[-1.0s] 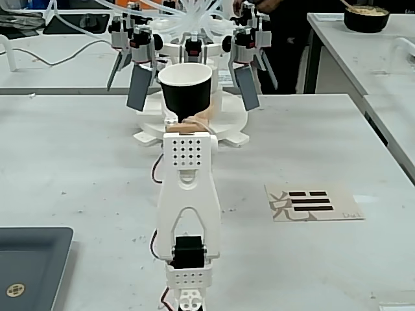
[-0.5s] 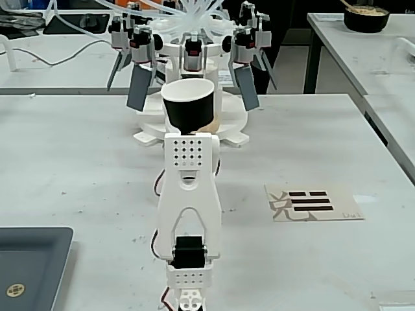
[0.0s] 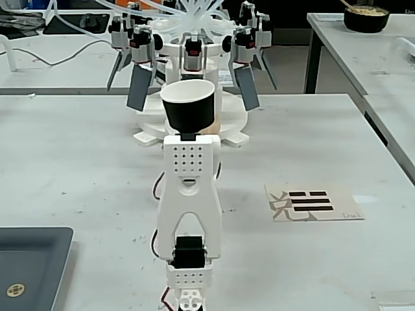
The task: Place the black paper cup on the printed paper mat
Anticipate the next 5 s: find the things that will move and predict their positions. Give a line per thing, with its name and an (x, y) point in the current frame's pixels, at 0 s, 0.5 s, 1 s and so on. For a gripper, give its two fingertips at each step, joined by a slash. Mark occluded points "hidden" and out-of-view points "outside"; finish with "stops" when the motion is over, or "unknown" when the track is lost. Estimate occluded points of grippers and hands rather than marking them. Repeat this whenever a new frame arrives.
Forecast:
black paper cup: (189, 117) (190, 129) (194, 141) (205, 136) (228, 139) (268, 148) (294, 148) (303, 150) (311, 155) (313, 164) (313, 169)
gripper: (197, 128)/(195, 128) (197, 137)/(193, 137) (197, 149)/(194, 149) (206, 151)/(205, 151) (231, 155)/(230, 155) (269, 157)/(269, 157) (294, 156)/(294, 156) (303, 157)/(303, 157) (312, 161)/(312, 161) (314, 167)/(314, 167) (314, 175)/(313, 174)

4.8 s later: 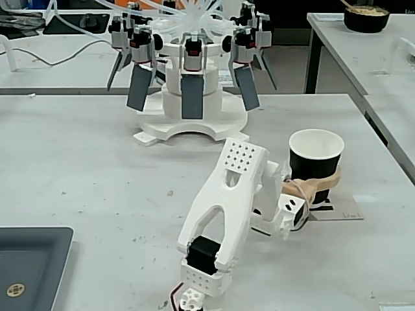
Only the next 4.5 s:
gripper: (315, 172)/(315, 172) (319, 176)/(308, 171) (336, 182)/(304, 168) (331, 182)/(293, 164) (322, 166)/(284, 149) (283, 142)/(262, 135) (241, 124)/(231, 123) (204, 127)/(195, 126) (194, 119)/(185, 119) (190, 112)/(183, 112)

